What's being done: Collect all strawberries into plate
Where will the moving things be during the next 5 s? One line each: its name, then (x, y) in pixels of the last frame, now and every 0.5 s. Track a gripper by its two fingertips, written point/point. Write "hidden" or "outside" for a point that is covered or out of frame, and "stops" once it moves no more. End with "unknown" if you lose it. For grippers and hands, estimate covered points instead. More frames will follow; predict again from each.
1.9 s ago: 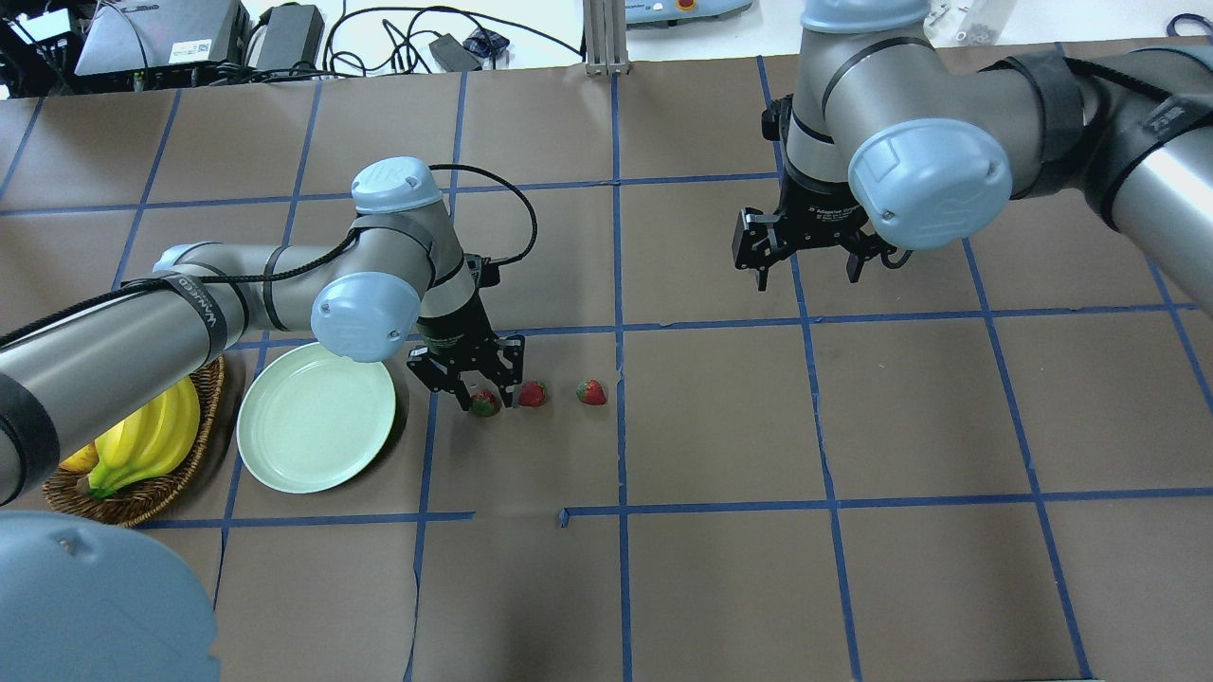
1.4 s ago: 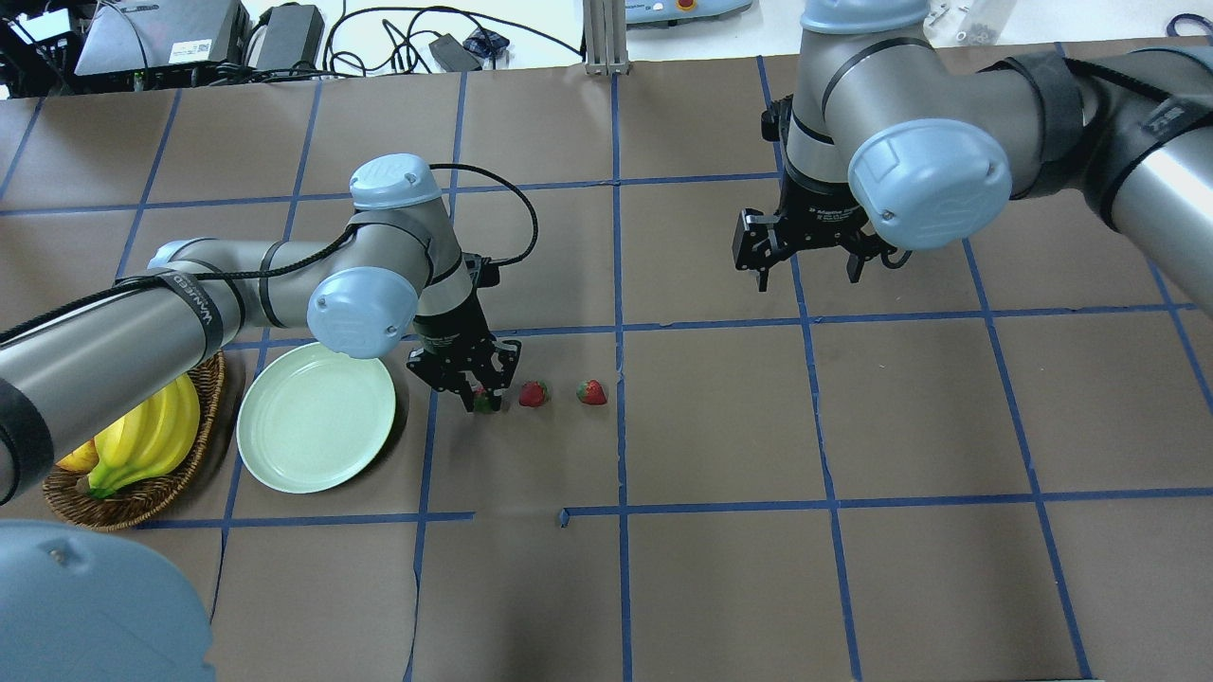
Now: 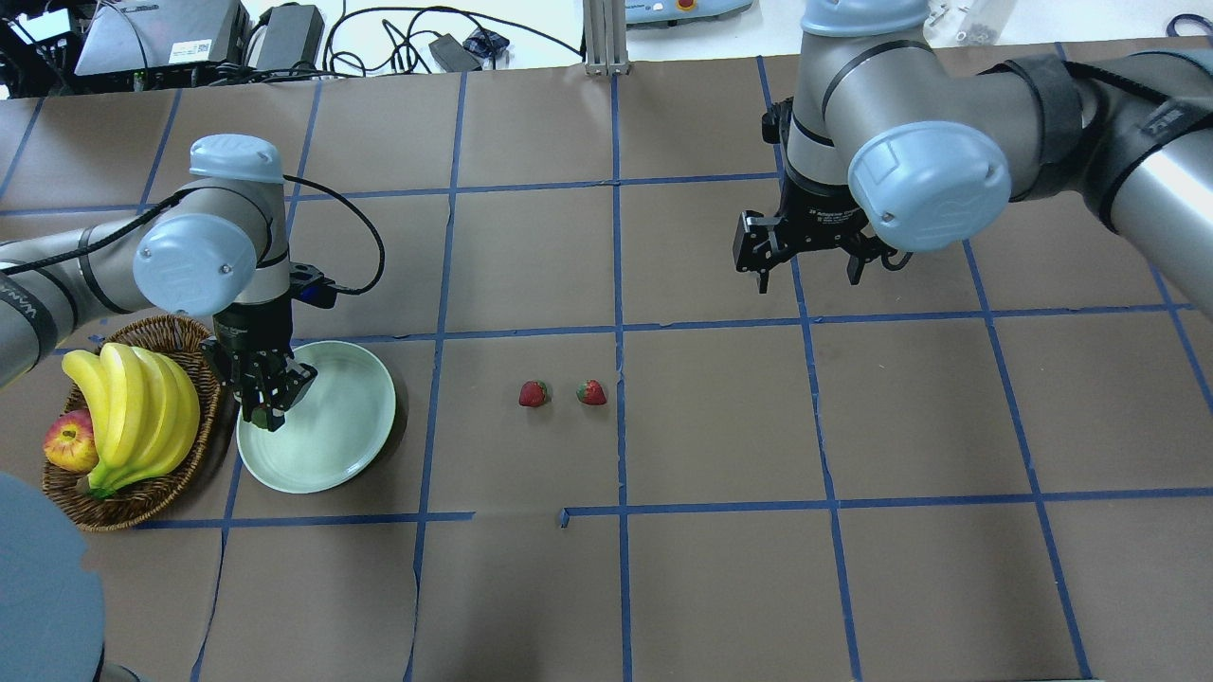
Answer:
red strawberry: (533, 394) (533, 394) (533, 394) (533, 394) (533, 394) (533, 394) (532, 394) (525, 390) (498, 365) (417, 387) (335, 411)
robot's left gripper: (255, 419)/(276, 426) (260, 405)/(297, 418) (268, 346)/(333, 368) (360, 344)/(429, 349) (450, 361)/(517, 356) (485, 383)/(546, 377) (503, 397)/(556, 393) (518, 397)/(542, 396) (493, 371)/(516, 371) (400, 367)/(424, 371) (299, 399)/(324, 404)
robot's right gripper: (766, 286)/(848, 278) (766, 286)/(848, 278) (765, 294)/(847, 287) (765, 298)/(847, 290) (765, 298)/(847, 291) (765, 299)/(847, 291) (765, 299)/(846, 291) (765, 297)/(846, 289) (766, 297)/(847, 289) (776, 291)/(858, 282) (796, 288)/(878, 278)

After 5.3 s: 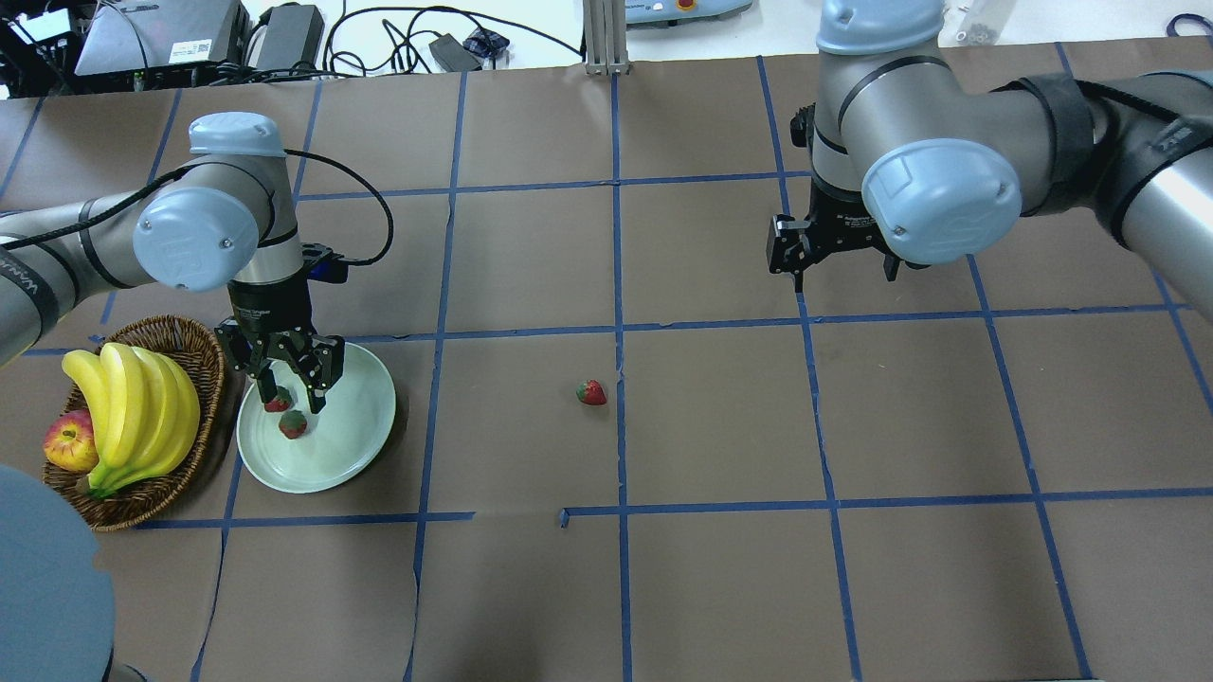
red strawberry: (591, 392) (591, 392) (591, 392) (591, 392) (591, 392) (591, 392) (573, 384) (533, 365) (445, 363) (347, 379) (362, 379)
robot's left gripper: (281, 404)/(311, 410) (266, 370)/(333, 381) (336, 351)/(406, 356) (453, 351)/(521, 345) (525, 359)/(590, 350) (557, 381)/(615, 373) (579, 389)/(602, 387) (546, 362)/(569, 360) (435, 358)/(458, 360) (331, 376)/(354, 382) (301, 369)/(355, 382)

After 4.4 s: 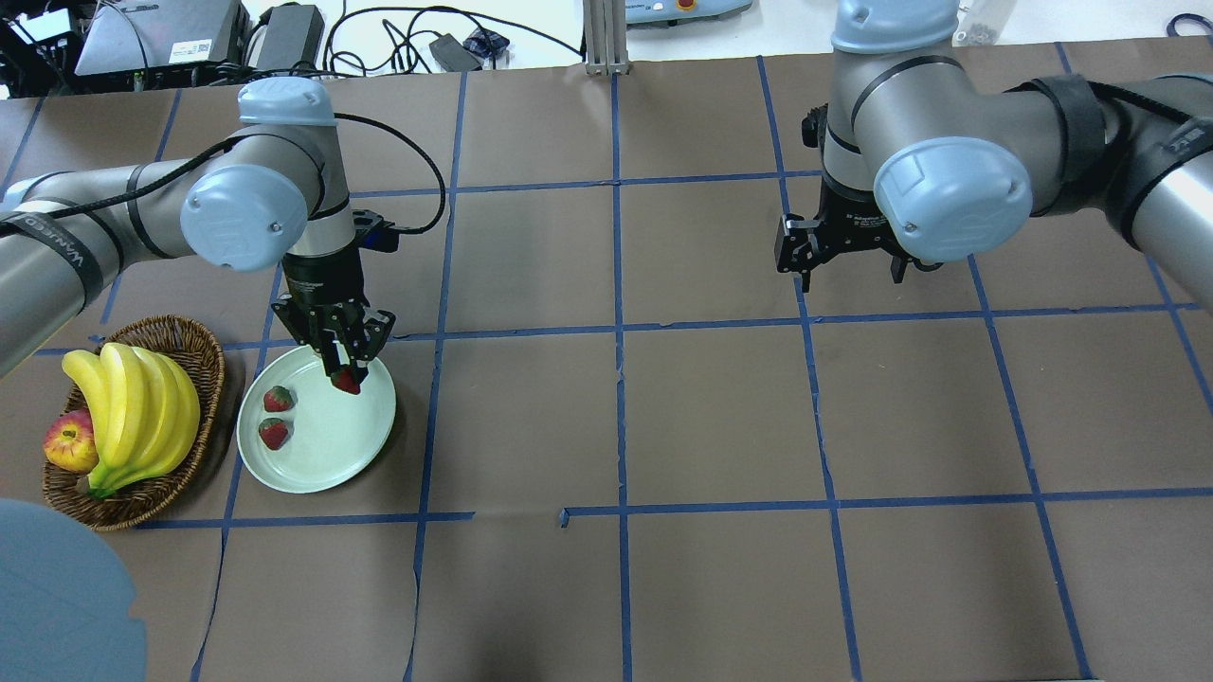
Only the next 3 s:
red strawberry: (345, 379) (360, 379) (348, 386) (332, 393) (322, 398) stops
robot's left gripper: (338, 373)/(361, 378) (304, 374)/(353, 386) (284, 323)/(356, 339) (299, 263)/(382, 267) (305, 250)/(394, 245) (295, 248)/(387, 242) (295, 253)/(388, 247)
robot's right gripper: (808, 285)/(891, 276) (811, 281)/(895, 273) (810, 278)/(895, 270) (817, 266)/(908, 258) (827, 241)/(926, 232) (814, 233)/(912, 226) (793, 231)/(890, 229)

